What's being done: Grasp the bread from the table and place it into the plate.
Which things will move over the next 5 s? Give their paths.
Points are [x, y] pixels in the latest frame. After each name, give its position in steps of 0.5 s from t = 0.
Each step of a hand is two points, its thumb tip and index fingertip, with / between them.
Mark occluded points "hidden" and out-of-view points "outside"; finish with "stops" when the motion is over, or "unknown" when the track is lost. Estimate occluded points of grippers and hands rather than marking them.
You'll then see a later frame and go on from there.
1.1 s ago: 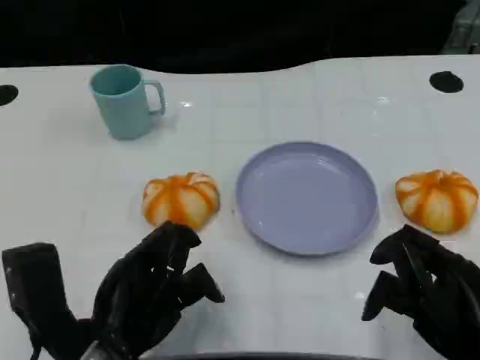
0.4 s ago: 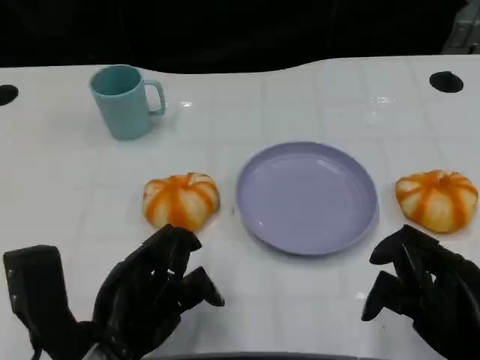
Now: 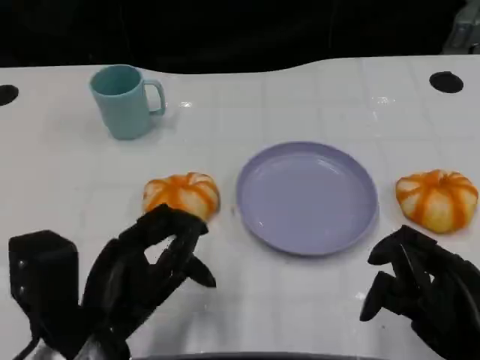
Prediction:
orange-striped bread bun: [181, 201] [181, 201] [181, 201] [181, 201] [181, 201] [181, 201] [186, 193] [198, 174] [210, 154] [236, 162] [266, 177]
left robot hand: [213, 284]/[205, 229] [213, 246]/[220, 188] [198, 236]/[215, 163] [190, 232]/[210, 166] [188, 228]/[204, 170] [187, 227]/[205, 173] [190, 220]/[207, 165] [202, 200]/[216, 144] [213, 181]/[224, 122] [238, 189]/[252, 132] [266, 204]/[286, 149]

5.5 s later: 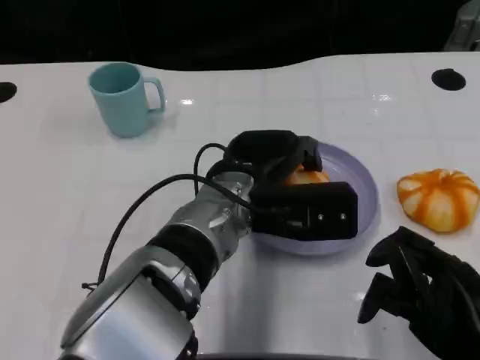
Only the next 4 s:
orange-striped bread bun: [296, 192] [304, 195] [304, 201] [304, 206] [305, 211] stops
left robot hand: [294, 218]/[319, 166] [293, 220]/[322, 157] [292, 195]/[311, 139] [291, 170]/[300, 121] [282, 158]/[281, 113] [247, 198]/[230, 141] [235, 247]/[215, 190] [223, 297]/[200, 239] [222, 304]/[200, 246]

